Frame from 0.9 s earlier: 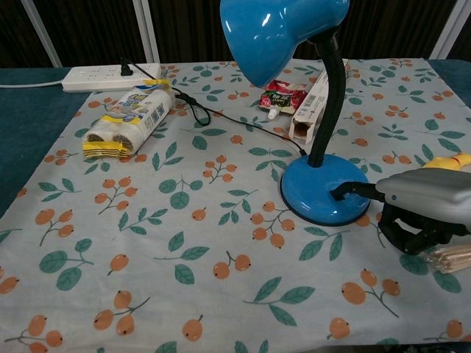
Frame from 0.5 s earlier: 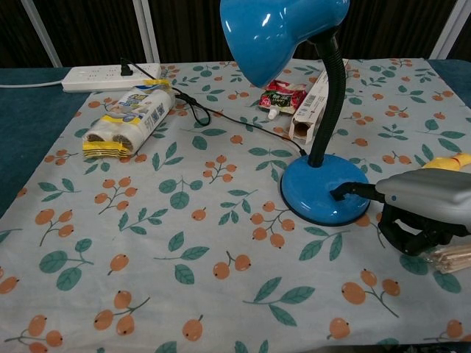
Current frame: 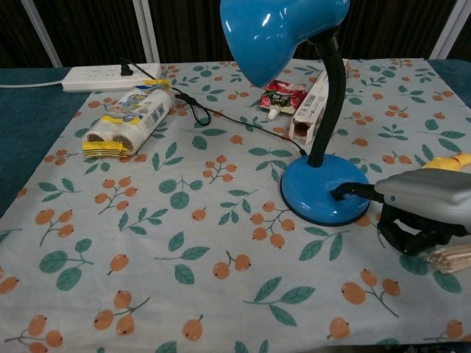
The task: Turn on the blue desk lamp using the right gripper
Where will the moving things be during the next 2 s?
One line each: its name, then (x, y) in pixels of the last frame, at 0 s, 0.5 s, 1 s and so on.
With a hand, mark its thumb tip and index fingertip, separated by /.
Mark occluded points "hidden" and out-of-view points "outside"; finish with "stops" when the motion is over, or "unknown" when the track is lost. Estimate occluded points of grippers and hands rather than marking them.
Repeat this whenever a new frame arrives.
five-fingered robot hand: (405, 249)/(333, 195) (406, 251)/(333, 195) (408, 252)/(333, 196) (427, 186)/(373, 131) outside

